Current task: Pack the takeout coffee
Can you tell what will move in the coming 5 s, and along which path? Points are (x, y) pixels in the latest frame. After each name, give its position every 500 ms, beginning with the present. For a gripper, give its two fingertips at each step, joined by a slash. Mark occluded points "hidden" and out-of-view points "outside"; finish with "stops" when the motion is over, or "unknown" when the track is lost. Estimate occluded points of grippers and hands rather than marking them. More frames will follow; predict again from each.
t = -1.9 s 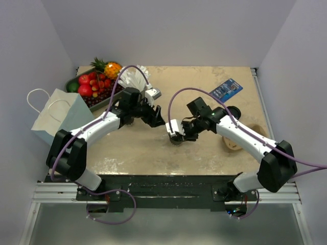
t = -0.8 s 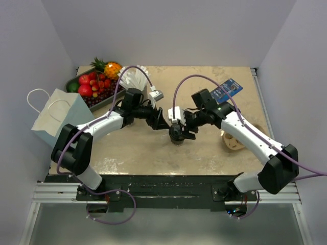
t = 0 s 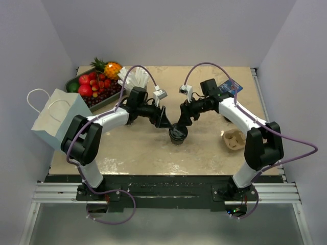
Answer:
robot's left gripper: (168, 121)/(172, 126) (169, 121)/(173, 126) (171, 121)/(175, 125) (172, 122)/(175, 125) (172, 122)/(176, 126) (172, 121)/(175, 126) (172, 125)/(174, 130) (173, 126)/(175, 131) stops
robot's right gripper: (177, 125)/(182, 118) (178, 126)/(182, 123) (179, 126)/(181, 126) (181, 126)/(182, 127) (181, 126)/(183, 127) (183, 128)/(185, 128) (184, 129)/(185, 128) (185, 131)/(187, 130) (186, 131)/(187, 132) stops

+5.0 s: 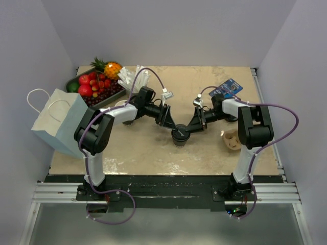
dark coffee cup with black lid: (180, 135) (180, 136) (181, 136) (182, 136) (182, 136) (182, 136) (182, 136) (183, 136) (183, 136) (182, 142) (186, 143)
robot's left gripper: (174, 127)/(177, 129) (174, 126)/(176, 130) (172, 122)/(175, 128) (171, 118)/(175, 123) (168, 122)/(172, 128) (169, 123)/(173, 129) (170, 125)/(174, 131) (170, 125)/(175, 131) (171, 125)/(175, 131) (172, 124)/(176, 130) (174, 123)/(176, 132)
robot's right gripper: (186, 131)/(187, 133) (185, 131)/(187, 132) (186, 126)/(190, 125) (190, 127)/(193, 125) (190, 130)/(194, 128) (191, 131)/(194, 129) (190, 131)/(194, 129) (191, 132)/(194, 131) (191, 132)/(194, 131) (191, 122)/(197, 119) (191, 131)/(195, 126)

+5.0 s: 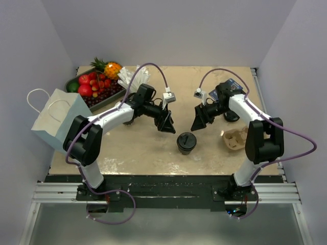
robot's left gripper: (174, 123)/(176, 132) (176, 133)/(178, 140) (175, 134)/(179, 141) (175, 135)/(179, 141) (174, 134)/(182, 141) (174, 134)/(181, 141) (174, 132)/(181, 141) (169, 131)/(176, 141) (175, 120)/(180, 132) (181, 125)/(185, 135) (183, 132)/(186, 140)
robot's right gripper: (191, 130)/(195, 126) (189, 139)/(193, 134) (187, 140)/(190, 134) (185, 141)/(189, 137) (186, 140)/(189, 136) (186, 140)/(189, 136) (186, 140)/(189, 136) (185, 139)/(188, 135) (187, 132)/(189, 126) (193, 139)/(195, 133) (194, 143)/(195, 141)

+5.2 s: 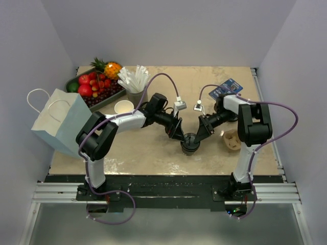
dark coffee cup with black lid: (190, 144) (190, 144) (190, 144) (189, 144) (188, 142) (186, 136) (184, 131) stops
robot's left gripper: (183, 133)/(186, 141) (184, 135)/(186, 141) (185, 125)/(187, 136) (167, 99)/(173, 111) (165, 102)/(172, 113) (165, 105)/(171, 116) (165, 105)/(171, 115) (164, 105)/(170, 116) (163, 112)/(169, 121) (170, 120)/(175, 126) (174, 120)/(179, 126)
robot's right gripper: (195, 142)/(195, 141) (195, 141)/(196, 142) (195, 133)/(198, 126) (195, 147)/(193, 129) (192, 148)/(189, 130) (184, 139)/(189, 120) (177, 128)/(188, 114) (173, 123)/(185, 110) (179, 112)/(192, 101) (184, 127)/(193, 119) (184, 130)/(193, 123)

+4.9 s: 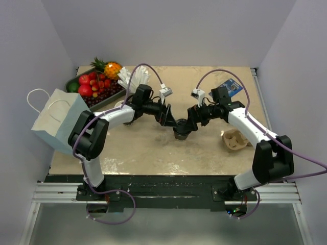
robot's left gripper: (173, 119)/(178, 126) (175, 122)/(180, 127) (175, 120)/(181, 126) (175, 120)/(181, 126) (175, 120)/(181, 126) (175, 120)/(181, 126) (175, 120)/(181, 126) (175, 120)/(181, 125) (175, 120)/(181, 125) (179, 111)/(184, 117) (170, 97)/(177, 106)
robot's right gripper: (184, 129)/(193, 122) (184, 133)/(192, 127) (190, 133)/(194, 129) (191, 133)/(195, 130) (190, 131)/(195, 129) (190, 132)/(195, 131) (190, 133)/(197, 133) (191, 132)/(199, 131) (200, 132)/(211, 127) (198, 123)/(209, 114) (188, 130)/(193, 113)

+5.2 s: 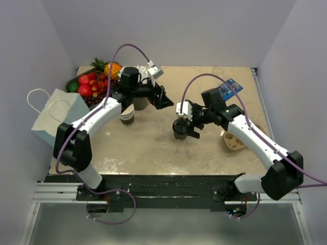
dark coffee cup with black lid: (181, 129) (181, 127) (180, 123) (179, 120) stops
robot's left gripper: (166, 93)/(173, 104) (160, 93)/(168, 103) (159, 93)/(168, 103) (157, 94)/(166, 103) (156, 93)/(165, 102) (155, 92)/(164, 101) (157, 98)/(164, 107) (168, 106)/(169, 119) (174, 107)/(174, 120) stops
robot's right gripper: (184, 134)/(186, 115) (183, 138)/(183, 119) (181, 129)/(182, 111) (179, 129)/(179, 112) (179, 129)/(179, 112) (175, 134)/(176, 116) (180, 116)/(187, 100) (191, 121)/(192, 107) (192, 125)/(191, 112) (188, 124)/(187, 111) (185, 123)/(185, 111)

